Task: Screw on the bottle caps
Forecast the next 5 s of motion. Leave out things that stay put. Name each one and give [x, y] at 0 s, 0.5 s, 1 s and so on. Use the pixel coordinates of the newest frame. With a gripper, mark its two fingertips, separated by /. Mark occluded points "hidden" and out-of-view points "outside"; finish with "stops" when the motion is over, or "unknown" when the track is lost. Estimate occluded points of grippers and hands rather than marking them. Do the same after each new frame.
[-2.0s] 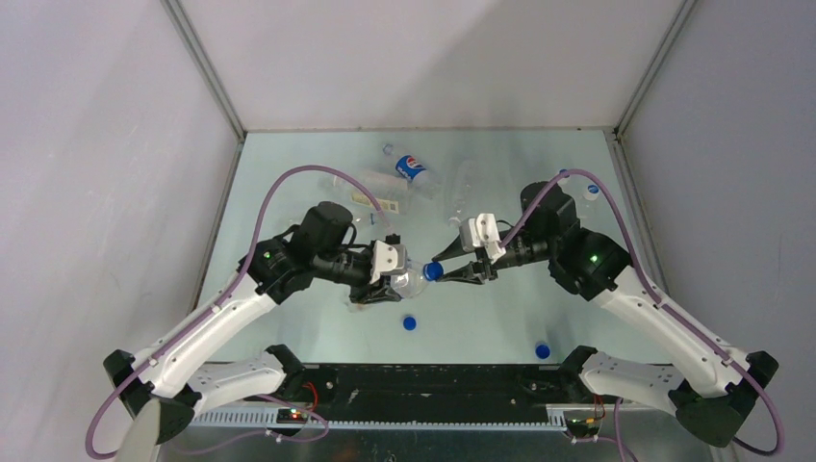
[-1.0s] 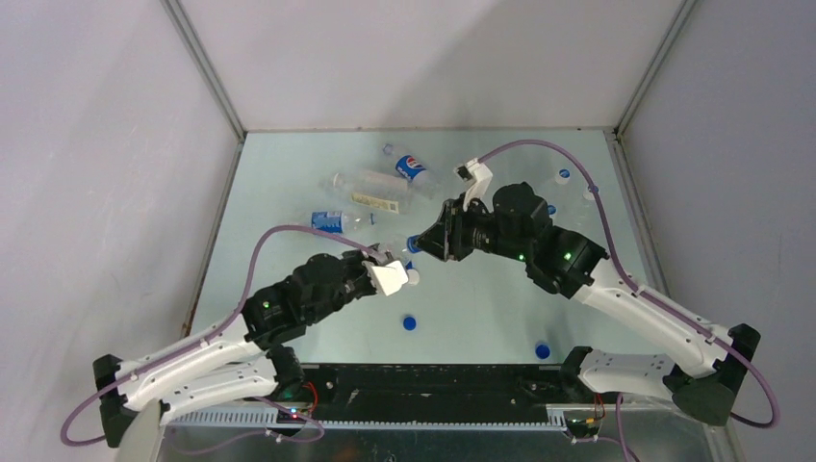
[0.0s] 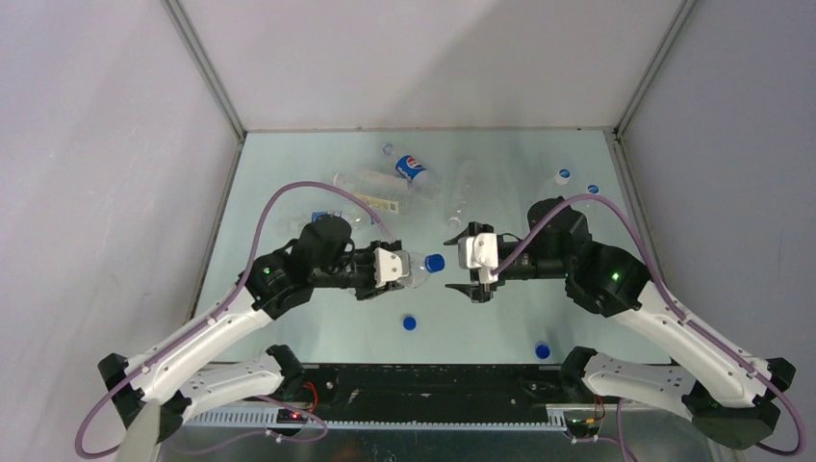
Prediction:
blue bottle cap: [435, 263] [436, 273] [435, 273] [429, 256] [426, 242] [433, 261] [438, 277] [440, 282] [434, 271] [431, 247] [435, 249]
robot's left gripper: [402, 269]/[404, 285] [405, 280]/[405, 295] [405, 282]/[405, 297] [396, 265]/[400, 280] [387, 245]/[394, 257] [399, 263]/[402, 278] [408, 287]/[407, 302] [409, 289]/[408, 304] [406, 282]/[407, 297] [395, 251]/[401, 263] [405, 250]/[409, 265]
robot's right gripper: [445, 282]/[444, 244] [443, 285]/[438, 261] [440, 281]/[437, 267] [428, 261]/[432, 251] [422, 242]/[435, 238] [445, 284]/[448, 244] [447, 292]/[441, 264] [444, 294]/[439, 272] [435, 280]/[434, 266] [427, 248]/[435, 245] [441, 259]/[457, 223]

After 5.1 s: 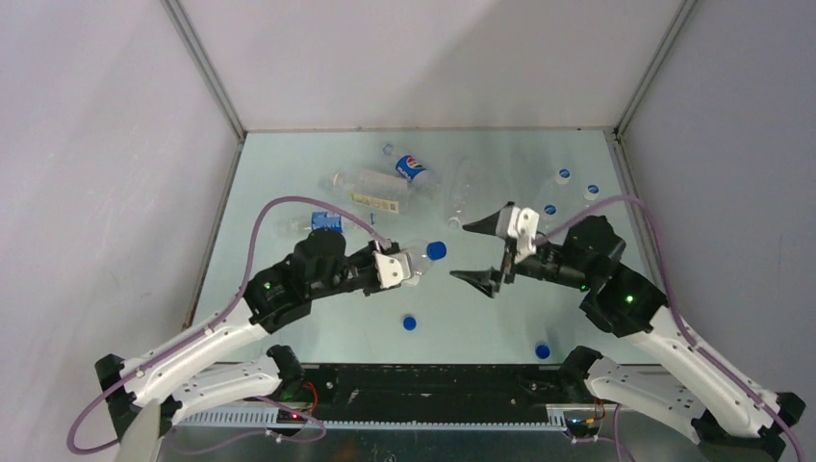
clear bottle with blue label: [393, 268] [400, 286] [403, 288] [402, 284] [392, 264] [388, 257] [401, 286] [402, 295] [401, 297] [400, 298] [400, 287]
blue bottle cap: [436, 250] [447, 279] [450, 282] [448, 275] [440, 250] [430, 235] [445, 277] [447, 287] [447, 288] [445, 287] [444, 272]
robot's left gripper: [408, 256]/[411, 271] [418, 284]/[417, 299] [420, 287]/[419, 302] [419, 284]/[419, 299] [402, 249]/[408, 260] [395, 240]/[403, 253] [414, 286]/[414, 301] [415, 294]/[415, 309] [414, 296]/[414, 311] [412, 298]/[412, 312] [413, 279]/[416, 294]
robot's right gripper: [450, 268]/[461, 227] [457, 292]/[454, 258] [454, 293]/[449, 271] [449, 284]/[447, 271] [436, 244]/[443, 242] [446, 247]/[462, 224] [455, 288]/[454, 258] [453, 293]/[450, 276] [450, 295]/[446, 280] [441, 295]/[438, 283] [437, 276]/[440, 265]

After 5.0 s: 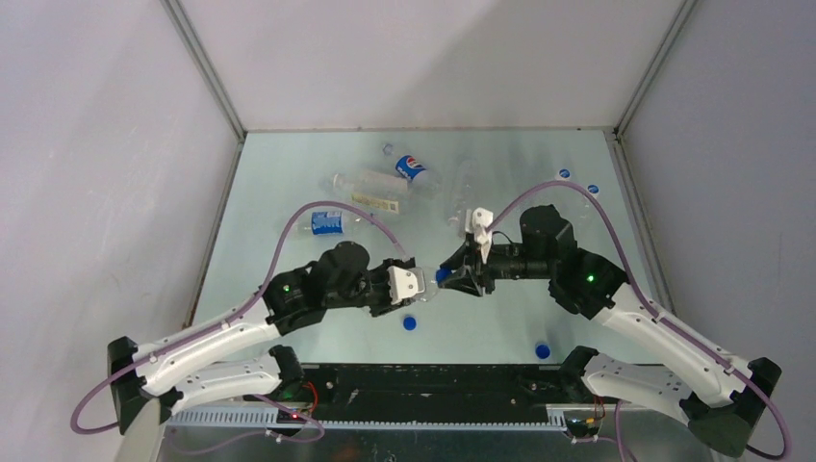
clear bottle with blue label: [399, 288] [404, 269] [411, 259] [418, 257] [448, 235] [479, 219] [482, 222] stops
blue bottle cap: [444, 274] [447, 248] [439, 224] [445, 220] [468, 201] [485, 188] hidden hidden hidden [495, 194] [495, 194]
robot's left gripper: [413, 284]/[415, 298] [415, 255]/[424, 266] [419, 246]/[430, 256] [422, 246]/[433, 256] [378, 219]/[414, 241] [308, 208]/[349, 214] [307, 213]/[347, 222] [308, 214]/[348, 223] [309, 214]/[349, 223] [310, 214]/[350, 223] [322, 210]/[359, 222]
robot's right gripper: [437, 281]/[439, 269] [439, 235]/[447, 232] [428, 233]/[446, 222] [430, 223]/[440, 218] [462, 197]/[473, 190] [476, 189]/[488, 184] [479, 190]/[491, 187] [479, 193]/[493, 190] [476, 196]/[500, 190] [477, 197]/[515, 187] [504, 233]/[542, 206]

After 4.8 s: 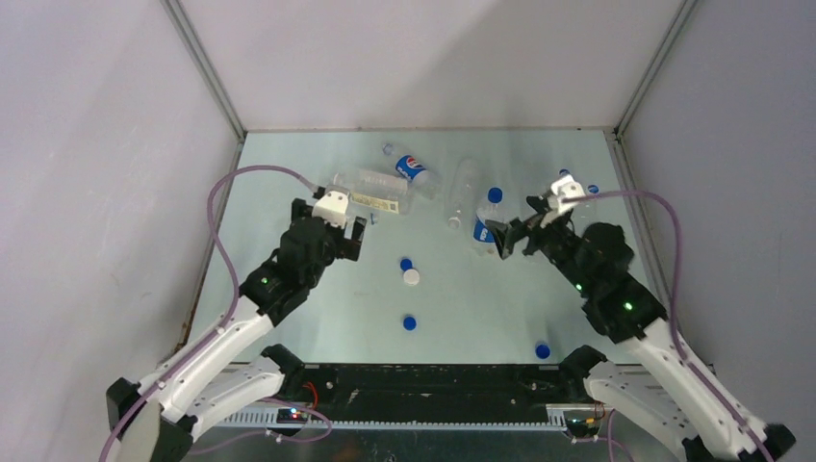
clear bottle with blue label: [328, 223] [328, 223] [328, 224] [336, 243] [344, 261] [352, 265] [349, 263] [339, 260] [331, 263] [333, 266] [341, 267]
robot's left gripper: [318, 216]/[356, 228] [319, 201]/[353, 215] [322, 209]/[342, 236] [333, 223]/[347, 241] [344, 256]/[359, 265] [359, 271]/[372, 279] [348, 255]/[360, 263] [345, 255]/[355, 262] [333, 255]/[344, 262] [338, 260]/[348, 267] [342, 262]/[352, 268]
robot's right gripper: [488, 218]/[526, 197] [510, 261]/[544, 229] [497, 286]/[522, 247] [488, 286]/[510, 248] [473, 293]/[491, 260] [453, 316]/[478, 292] [432, 314]/[459, 293] [406, 321]/[433, 300] [398, 325]/[418, 311] [403, 327]/[416, 317] [410, 324]/[417, 319]

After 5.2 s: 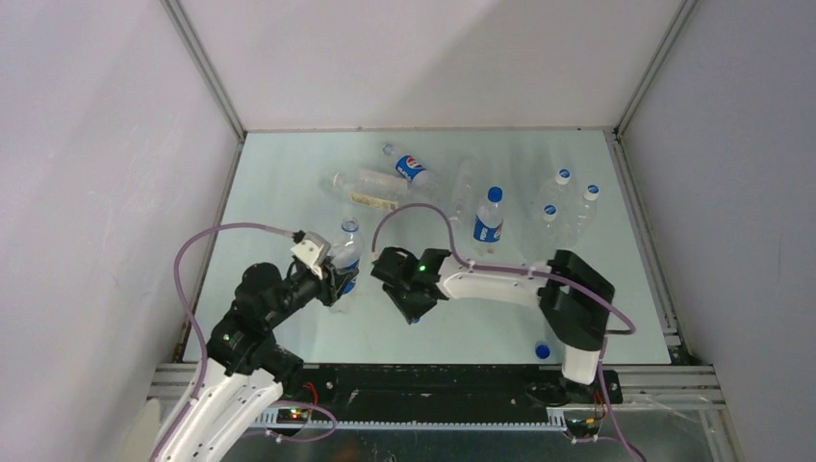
clear bottle with blue label: [344, 267] [369, 262] [381, 269] [393, 288] [395, 295] [393, 300] [386, 309] [386, 310] [386, 308] [385, 300] [382, 281]
blue bottle cap: [414, 318] hidden [465, 265] [461, 276] [454, 284] [449, 289] [443, 300] [442, 298] [438, 296] [432, 288] [426, 267]
robot's left gripper: [348, 261]/[357, 268] [376, 257]/[382, 266] [393, 266]/[394, 278] [401, 293]/[398, 306] [406, 298]/[402, 311] [402, 303]/[399, 315] [395, 311]/[392, 323] [397, 312]/[394, 324] [397, 312]/[395, 324] [396, 297]/[397, 310] [393, 278]/[396, 290]
robot's right gripper: [411, 317]/[418, 311] [437, 267]/[445, 261] [463, 270]/[466, 258] [461, 283]/[459, 270] [454, 288]/[450, 275] [449, 294]/[444, 282] [445, 304]/[439, 293] [443, 304]/[437, 292] [440, 306]/[435, 294] [433, 295]/[430, 282] [422, 269]/[426, 260]

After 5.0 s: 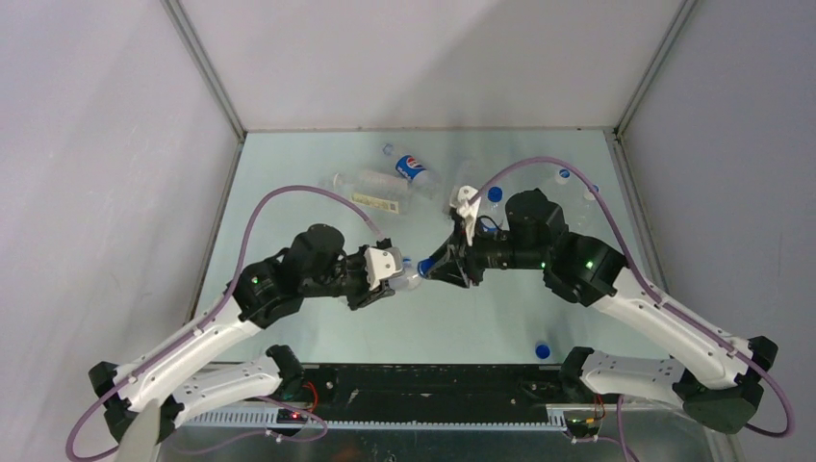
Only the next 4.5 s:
clear bottle with blue label: [383, 282] [381, 274] [385, 271] [399, 288] [399, 303] [398, 304] [398, 304] [389, 284] [389, 278] [395, 292]
blue bottle cap: [426, 268] [423, 254] [421, 243] [433, 266] [438, 286] [439, 287] [439, 288] [433, 264] [433, 255] [443, 284]
robot's left gripper: [393, 279]/[396, 291] [396, 271]/[401, 282] [399, 263]/[405, 273] [407, 287]/[409, 298] [408, 304]/[407, 315] [409, 304]/[407, 315] [409, 305]/[407, 317] [403, 277]/[406, 289] [397, 259]/[402, 269] [405, 283]/[405, 295]
robot's right gripper: [423, 272]/[427, 262] [421, 252]/[429, 251] [425, 251]/[447, 233] [451, 277]/[457, 235] [451, 290]/[446, 262] [446, 297]/[440, 272] [440, 294]/[437, 280] [430, 263]/[435, 255] [427, 247]/[444, 240] [454, 288]/[458, 250]

